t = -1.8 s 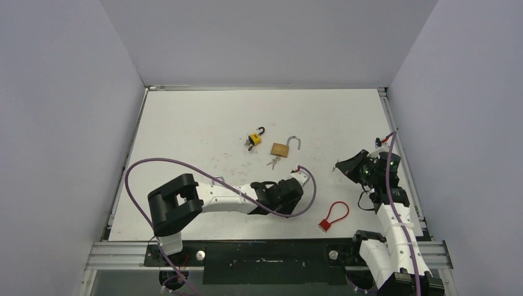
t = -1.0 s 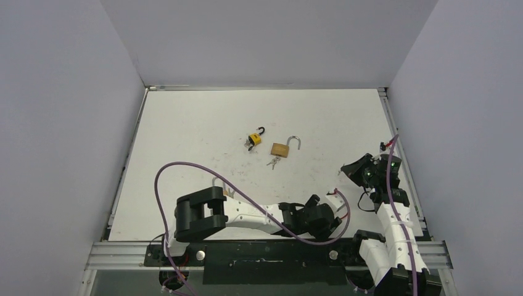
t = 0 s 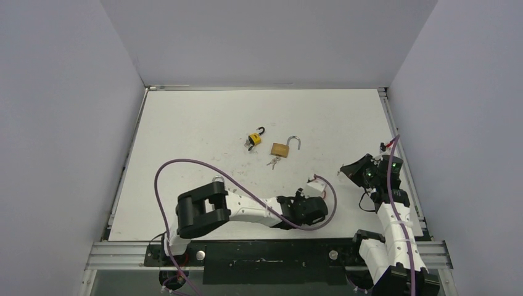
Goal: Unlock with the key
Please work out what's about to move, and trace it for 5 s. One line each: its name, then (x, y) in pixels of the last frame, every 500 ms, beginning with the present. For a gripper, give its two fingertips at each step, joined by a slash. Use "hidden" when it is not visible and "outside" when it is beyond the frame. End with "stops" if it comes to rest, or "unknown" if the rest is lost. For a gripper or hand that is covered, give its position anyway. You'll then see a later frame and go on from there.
red cable padlock: (316, 204) hidden hidden hidden hidden (255, 192) stops
small silver key: (338, 172) (310, 183) (295, 196) (286, 205) (274, 209) (264, 212) (263, 211) stops
robot's left gripper: (302, 208)/(309, 212) (254, 201)/(262, 201) (246, 201)/(263, 199) (251, 203)/(260, 202) (250, 200)/(257, 196) stops
robot's right gripper: (342, 168)/(343, 169) (313, 177)/(314, 178) (293, 198)/(294, 198) (288, 202)/(289, 202) (276, 213)/(277, 213) (264, 209)/(265, 209) (261, 208)/(262, 208) stops

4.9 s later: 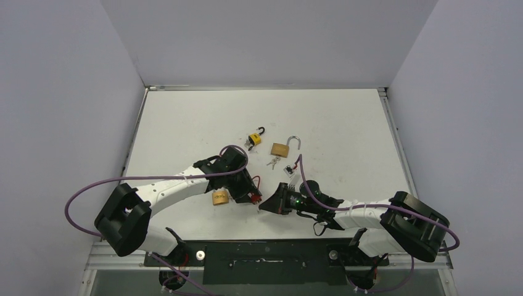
red cable padlock: (255, 191) (255, 191) (255, 191) (255, 191) (255, 190) (257, 189) (259, 188) (265, 184) (284, 186) (290, 192) (291, 196)
small silver key: (259, 209) (259, 209) (259, 209) (259, 209) (258, 207) (267, 204) (280, 200) (285, 198) (295, 188) stops
robot's left gripper: (253, 200)/(259, 195) (253, 200)/(259, 195) (253, 200)/(259, 195) (253, 200)/(259, 195) (252, 199)/(259, 194) (253, 198)/(260, 193) (255, 197)/(262, 192) (263, 194)/(268, 188) (279, 195)/(285, 192) (285, 205)/(291, 204) (286, 205)/(297, 204)
robot's right gripper: (260, 206)/(261, 206) (260, 205)/(261, 205) (260, 205)/(261, 205) (260, 206)/(260, 206) (259, 204)/(260, 204) (263, 204)/(264, 204) (280, 197)/(281, 197) (286, 197)/(288, 197) (296, 186)/(297, 186) (298, 182)/(299, 182) (294, 188)/(296, 188)

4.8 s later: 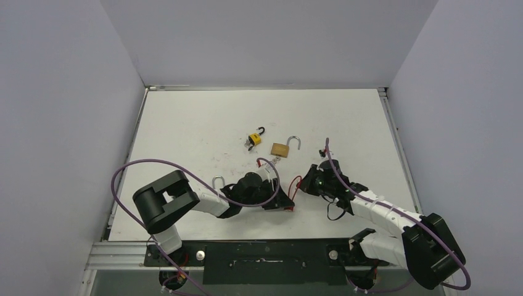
red cable padlock: (293, 195) (290, 196) (286, 196) (286, 196) (286, 196) (293, 199) (305, 205) (309, 204) (308, 206) (307, 209) (305, 214)
small silver key: (298, 188) (297, 188) (310, 182) (317, 185) (319, 185) (320, 187) (320, 190) (314, 193) (309, 191) (309, 192) (312, 195)
robot's left gripper: (288, 204)/(294, 204) (285, 204)/(297, 203) (285, 184)/(295, 182) (282, 191)/(290, 189) (287, 191)/(293, 190) (291, 191)/(293, 191) (309, 201)/(310, 201) (314, 197)/(315, 196) (312, 202)/(314, 201) (311, 203)/(312, 203) (308, 208)/(309, 207)
robot's right gripper: (297, 185)/(299, 186) (291, 190)/(292, 190) (311, 179)/(313, 179) (320, 181)/(321, 182) (321, 182)/(323, 183) (323, 182)/(324, 183) (321, 185)/(322, 186) (314, 191)/(315, 191) (308, 190)/(309, 191) (307, 189)/(309, 189) (317, 191)/(318, 192)

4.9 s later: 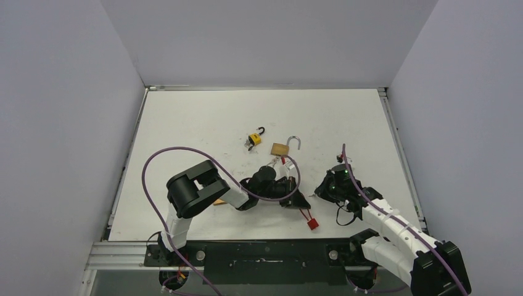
red cable padlock: (306, 213) (299, 217) (293, 218) (288, 217) (288, 217) (288, 217) (287, 216) (279, 211) (268, 192) (257, 174) (258, 174)
small silver key: (312, 195) (313, 196) (309, 199) (309, 199) (310, 198) (314, 199) hidden (311, 199) (293, 200) (275, 201) (269, 198)
robot's left gripper: (309, 206)/(310, 206) (301, 211)/(302, 212) (292, 214)/(293, 214) (277, 209)/(285, 209) (269, 209)/(287, 209) (280, 222)/(298, 225) (282, 225)/(293, 227) (270, 217)/(278, 217) (250, 187)/(257, 183) (256, 181)/(262, 176) (258, 183)/(265, 179)
robot's right gripper: (316, 191)/(318, 192) (315, 193)/(317, 194) (310, 197)/(312, 197) (309, 197)/(311, 197) (311, 194)/(313, 194) (315, 194)/(317, 195) (315, 194)/(316, 194) (314, 193)/(315, 193) (289, 196)/(290, 195) (275, 199)/(276, 198) (269, 195)/(270, 194)

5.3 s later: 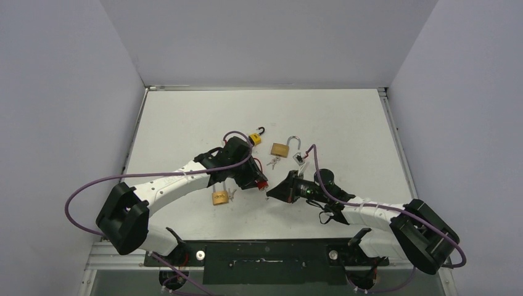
red cable padlock: (259, 176) (258, 175) (257, 174) (256, 176) (255, 176) (253, 171) (252, 171) (251, 172) (248, 172) (254, 178) (275, 194)
small silver key: (266, 195) (265, 195) (263, 194) (262, 193) (262, 192) (261, 188) (260, 189) (259, 188) (256, 188) (255, 187) hidden
robot's left gripper: (259, 184)/(265, 180) (259, 184)/(265, 180) (256, 183)/(263, 179) (255, 184)/(262, 180) (255, 184)/(262, 180) (252, 179)/(259, 174) (252, 180)/(258, 175) (251, 180)/(257, 175) (248, 181)/(254, 176) (251, 180)/(255, 174) (260, 174)/(260, 173)
robot's right gripper: (267, 193)/(268, 193) (266, 192)/(267, 192) (264, 191)/(264, 191) (262, 190)/(263, 190) (263, 188)/(265, 189) (265, 187)/(270, 186) (262, 189)/(264, 189) (260, 187)/(261, 187) (257, 186)/(258, 186) (257, 184)/(258, 183) (255, 177)/(256, 177)

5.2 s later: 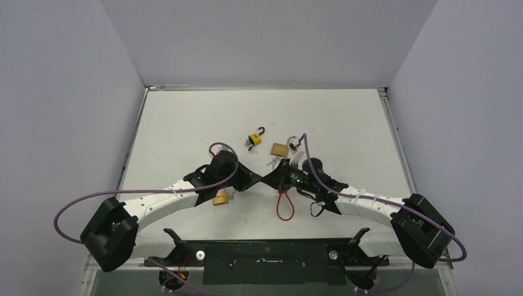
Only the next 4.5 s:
red cable padlock: (284, 201) (285, 201) (285, 201) (284, 201) (279, 197) (271, 191) (266, 187) (265, 186) stops
robot's left gripper: (261, 178)/(261, 177) (243, 184)/(250, 179) (234, 188)/(248, 181) (233, 193)/(248, 187) (244, 191)/(261, 187) (253, 197)/(269, 193) (255, 190)/(272, 186) (263, 185)/(275, 181) (261, 188)/(274, 185) (260, 190)/(272, 188)
robot's right gripper: (262, 179)/(263, 178) (280, 182)/(296, 182) (274, 187)/(289, 184) (278, 187)/(287, 187) (280, 179)/(287, 184) (278, 180)/(283, 188) (273, 181)/(276, 190) stops

